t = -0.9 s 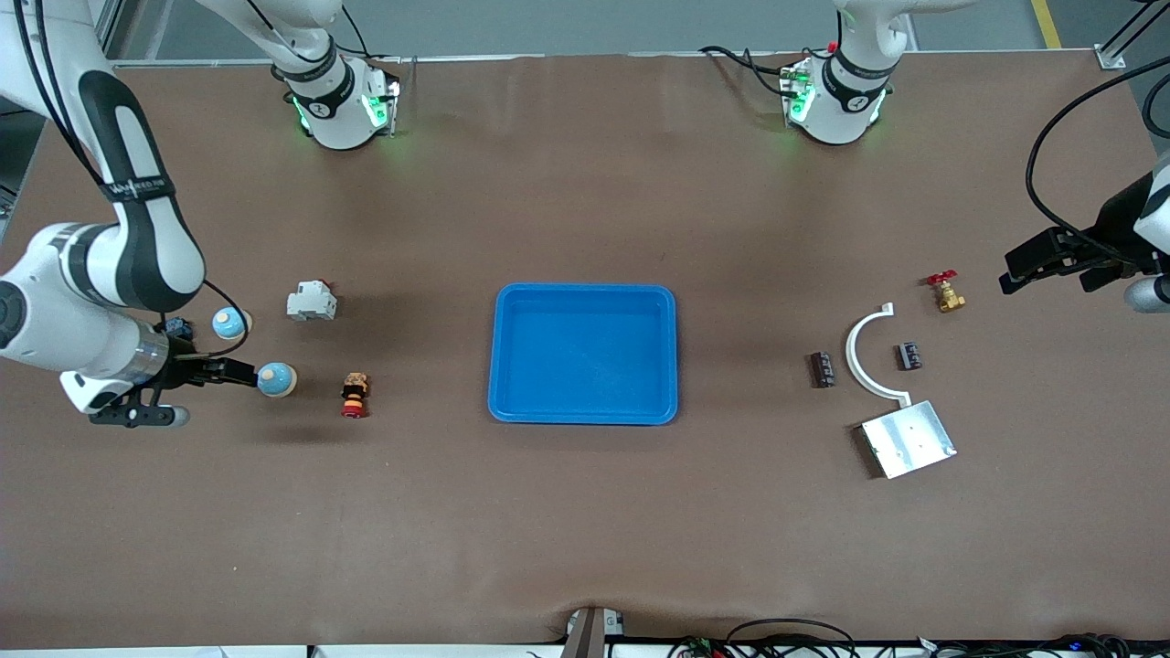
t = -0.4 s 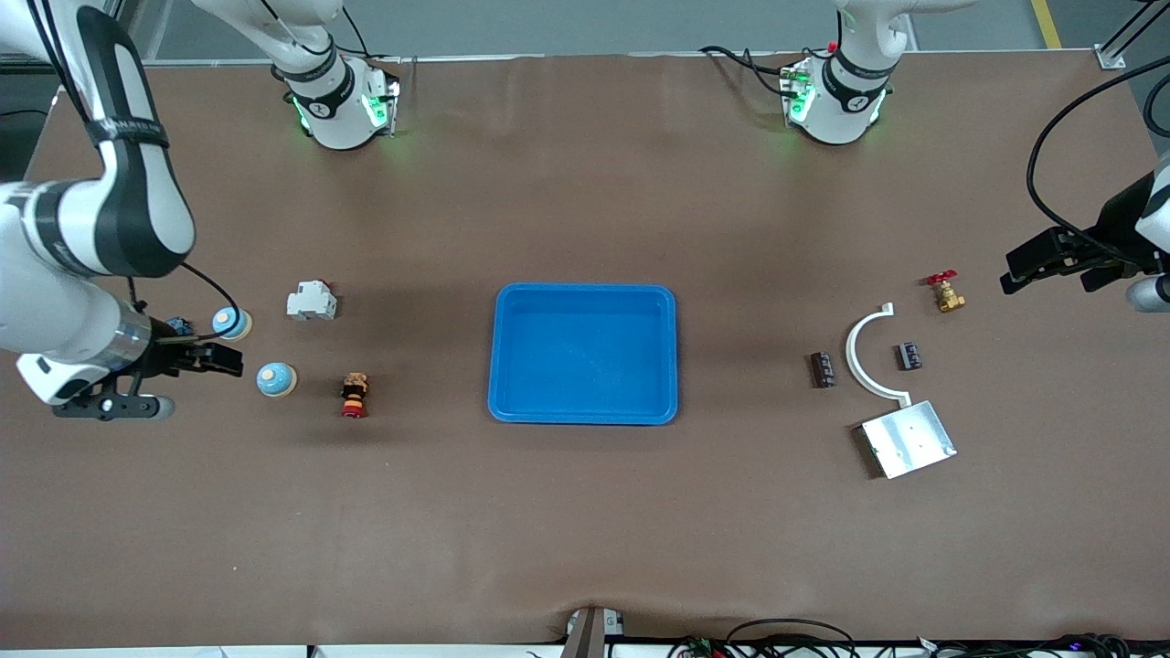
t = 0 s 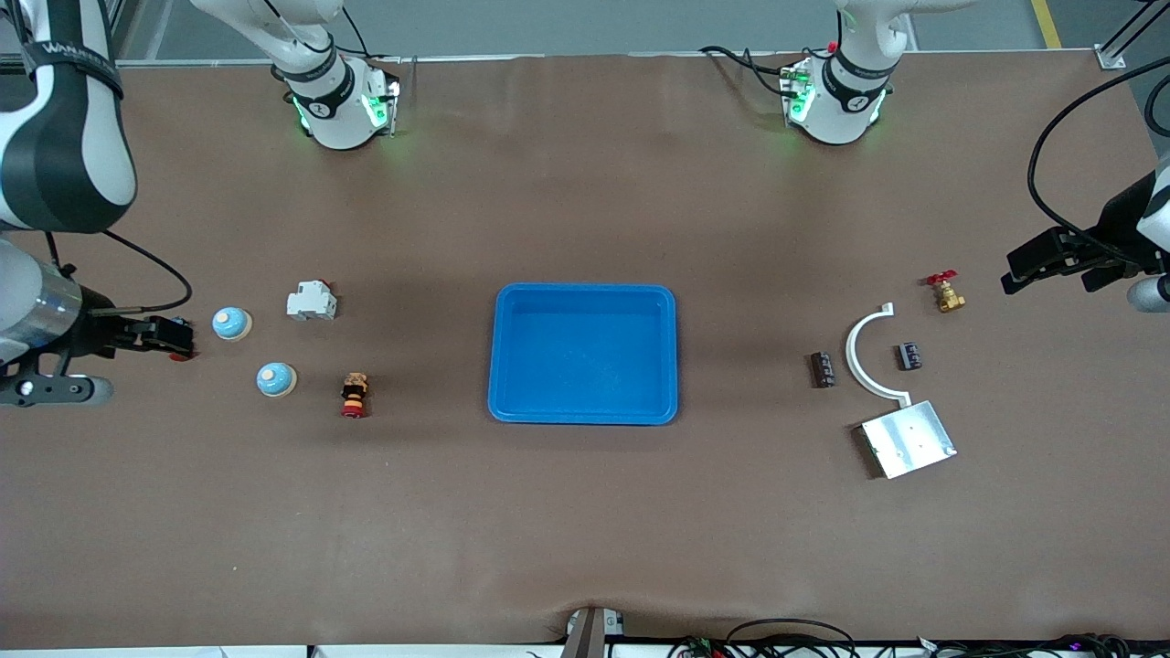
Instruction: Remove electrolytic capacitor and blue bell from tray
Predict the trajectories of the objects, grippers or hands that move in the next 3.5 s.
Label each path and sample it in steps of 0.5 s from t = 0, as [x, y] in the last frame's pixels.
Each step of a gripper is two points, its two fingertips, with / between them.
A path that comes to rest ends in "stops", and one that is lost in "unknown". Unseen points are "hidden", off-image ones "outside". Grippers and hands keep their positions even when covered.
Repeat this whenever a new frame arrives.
robot's right gripper: [117, 351]/[187, 351] [85, 341]/[160, 342] [72, 317]/[141, 321] [77, 302]/[146, 306] [70, 270]/[142, 274] [76, 266]/[147, 270] stops

